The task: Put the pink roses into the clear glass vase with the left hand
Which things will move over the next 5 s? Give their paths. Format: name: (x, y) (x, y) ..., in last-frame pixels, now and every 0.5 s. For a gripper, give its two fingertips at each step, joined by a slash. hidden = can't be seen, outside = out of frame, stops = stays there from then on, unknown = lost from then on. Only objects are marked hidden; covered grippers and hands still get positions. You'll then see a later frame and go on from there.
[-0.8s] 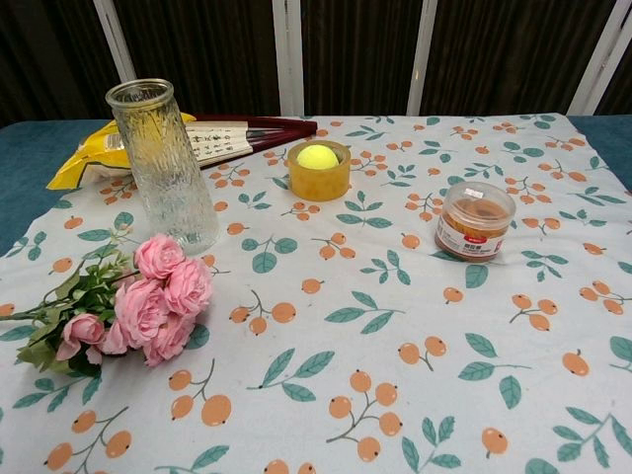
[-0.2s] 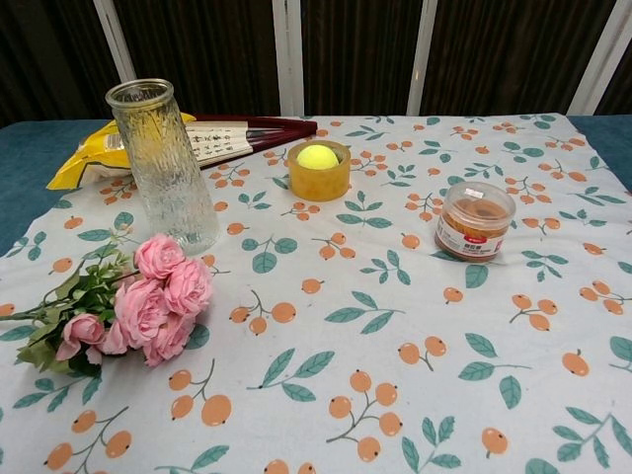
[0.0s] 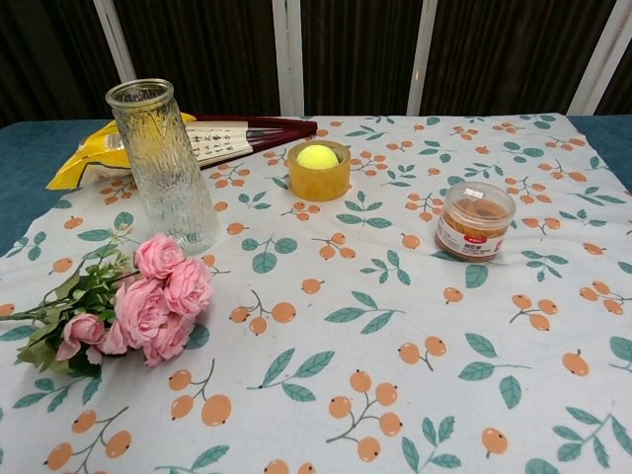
pink rose bouquet: (118, 306) (118, 306) (118, 306) (124, 280) (128, 219) (119, 45) (115, 21) (159, 25) (174, 28) (151, 28) (78, 15)
left gripper: outside outside (149, 234)/(124, 354) (160, 222)/(139, 301) (168, 212)/(150, 259) outside outside outside outside outside outside

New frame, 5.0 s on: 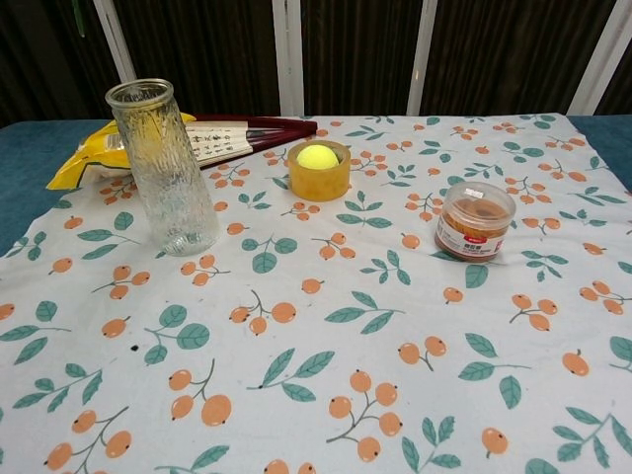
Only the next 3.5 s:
pink rose bouquet: (78, 15) (91, 29) (102, 40) (109, 38) (119, 36) (126, 41) (137, 48) (147, 57)

